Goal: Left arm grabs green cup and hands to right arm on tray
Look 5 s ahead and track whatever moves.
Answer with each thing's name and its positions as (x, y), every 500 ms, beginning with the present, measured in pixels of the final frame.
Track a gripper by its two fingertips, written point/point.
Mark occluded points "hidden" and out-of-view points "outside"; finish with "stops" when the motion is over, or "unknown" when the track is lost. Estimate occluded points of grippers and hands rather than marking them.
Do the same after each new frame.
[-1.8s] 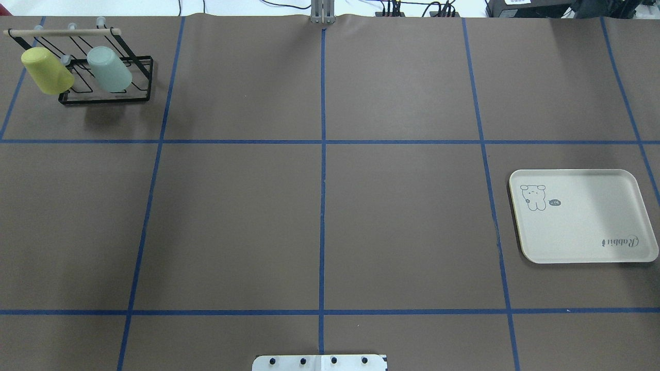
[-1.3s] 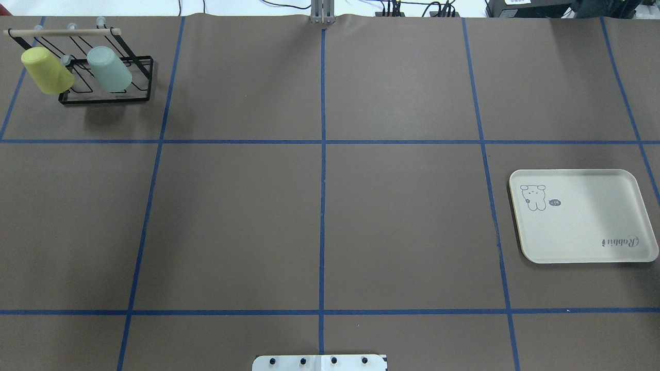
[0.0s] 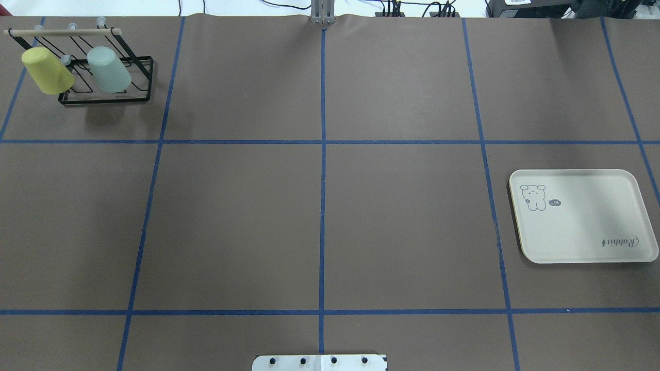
robot's left gripper: outside outside (30, 9)/(71, 19) (80, 27)/(121, 37) (80, 41)/(121, 51) (81, 50)/(121, 59) (88, 56)/(127, 65) (88, 58)/(127, 67) (88, 58)/(126, 68) (91, 60)/(124, 68) (92, 58)/(120, 65)
robot's right gripper: outside (649, 103)/outside (636, 99)/outside stops

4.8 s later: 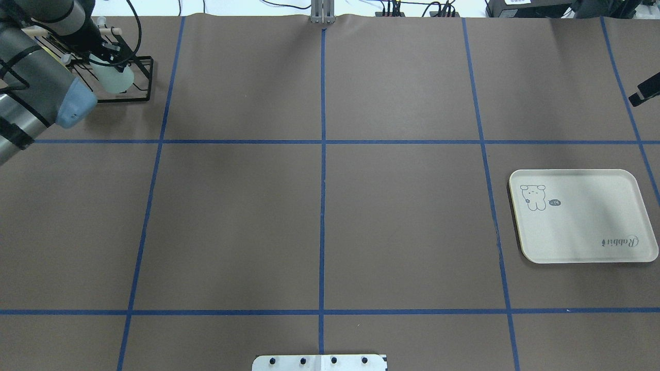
pale green cup: (111, 71) (105, 68) (93, 62) (83, 48) (105, 41) (159, 56) (220, 84) (251, 106) (269, 118) (286, 130) (303, 141)
robot's left gripper: (94, 60)/(121, 67) (87, 57)/(115, 64) (67, 49)/(99, 57) (49, 31)/(84, 35) (80, 33)/(112, 28) (136, 54)/(161, 40) (203, 90)/(222, 68) (230, 110)/(249, 84) (244, 110)/(258, 74) (265, 135)/(278, 96) (281, 154)/(295, 114)
robot's right gripper: (635, 101)/outside (635, 101)/outside (635, 101)/outside (634, 100)/outside (606, 83)/(644, 80) (537, 70)/(568, 84) (473, 55)/(494, 81) (428, 57)/(438, 91) (391, 85)/(388, 126) (366, 93)/(355, 140) (361, 90)/(349, 138)

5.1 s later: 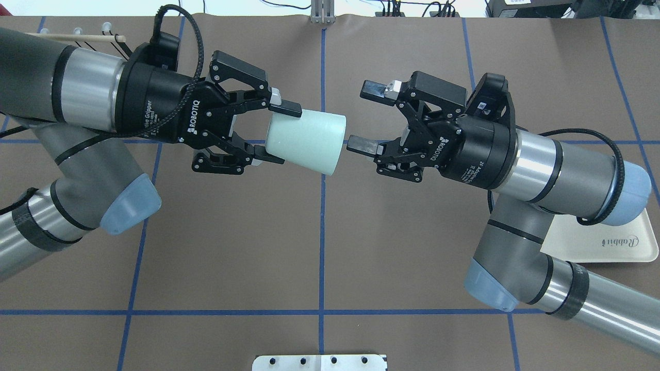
pale green cup: (306, 140) (309, 141) (311, 144) (312, 147) (313, 148) (313, 149) (315, 149) (327, 145) (338, 140) (354, 135) (385, 126)
robot's left gripper: (284, 154)/(298, 113) (287, 154)/(301, 112) (289, 157)/(303, 116) (290, 160)/(305, 119) (290, 161)/(305, 120) (291, 162)/(306, 120) (291, 162)/(306, 121) (285, 167)/(303, 115) (276, 171)/(295, 117) (268, 174)/(287, 123) (251, 170)/(271, 134)
robot's right gripper: (360, 92)/(348, 140) (354, 102)/(343, 149) (343, 114)/(335, 151) (338, 118)/(331, 150) (336, 119)/(330, 150) (333, 120)/(328, 148) (328, 125)/(325, 142) (326, 133)/(325, 137) (329, 134)/(329, 135) (363, 115)/(363, 117) (381, 113)/(382, 115)

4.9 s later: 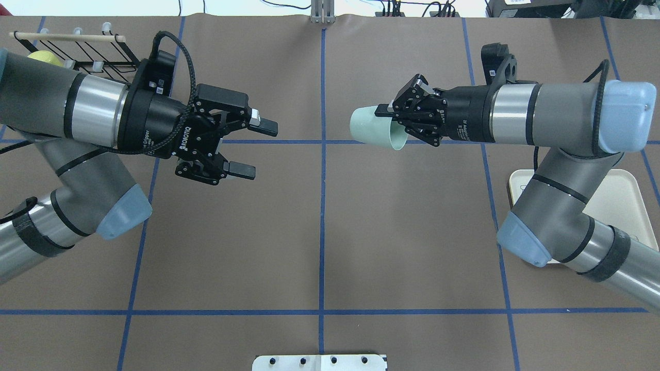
pale green cup: (378, 127) (432, 123) (484, 130) (533, 152) (581, 180) (602, 198) (596, 204) stops
robot's left gripper: (254, 171)/(274, 132) (215, 159)/(238, 139) (157, 131)/(185, 124) (74, 111)/(106, 117) outside/(13, 117) outside outside outside outside outside outside
robot's right gripper: (379, 112)/(380, 113) (420, 114)/(421, 115) (467, 110)/(469, 111) (521, 142)/(523, 143) (570, 177)/(572, 176) (587, 196)/(588, 196) (584, 202)/(591, 201) (579, 193)/(616, 188) (619, 168)/outside outside outside

